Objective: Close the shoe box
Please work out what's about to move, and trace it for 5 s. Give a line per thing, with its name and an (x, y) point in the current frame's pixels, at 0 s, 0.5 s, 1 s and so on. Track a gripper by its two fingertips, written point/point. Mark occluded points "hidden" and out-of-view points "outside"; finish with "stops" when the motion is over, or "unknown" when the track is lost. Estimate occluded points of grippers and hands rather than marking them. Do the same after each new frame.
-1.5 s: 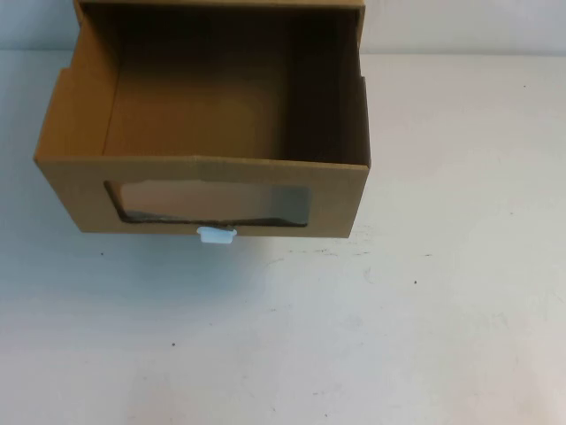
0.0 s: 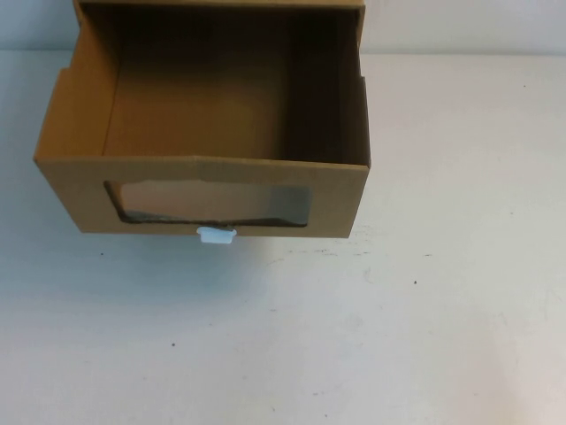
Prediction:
brown cardboard shoe box drawer: (207, 127) (207, 127) (207, 127) (207, 127) (207, 127) (208, 128) (211, 132) (213, 127) (220, 108) (225, 81) (227, 71)
black robot gripper: outside outside outside (494, 208)/(499, 231) (336, 252)/(349, 274) (197, 233)/(215, 253) (197, 182)/(212, 203) (189, 196)/(203, 217) (197, 125)/(207, 145) (206, 58)/(213, 78) (215, 29)/(221, 50)

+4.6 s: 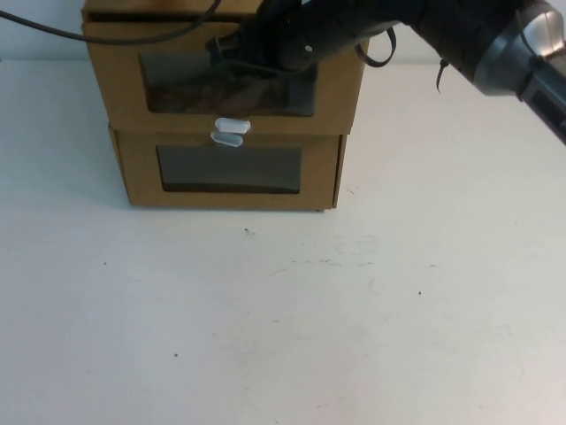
brown cardboard shoe box drawer: (226, 75) (227, 70) (227, 65) (225, 60) stops
black robot gripper: (208, 44)/(214, 65) (217, 25)/(222, 46) (296, 27)/(301, 50) (480, 61)/(486, 89) outside outside outside outside outside outside outside

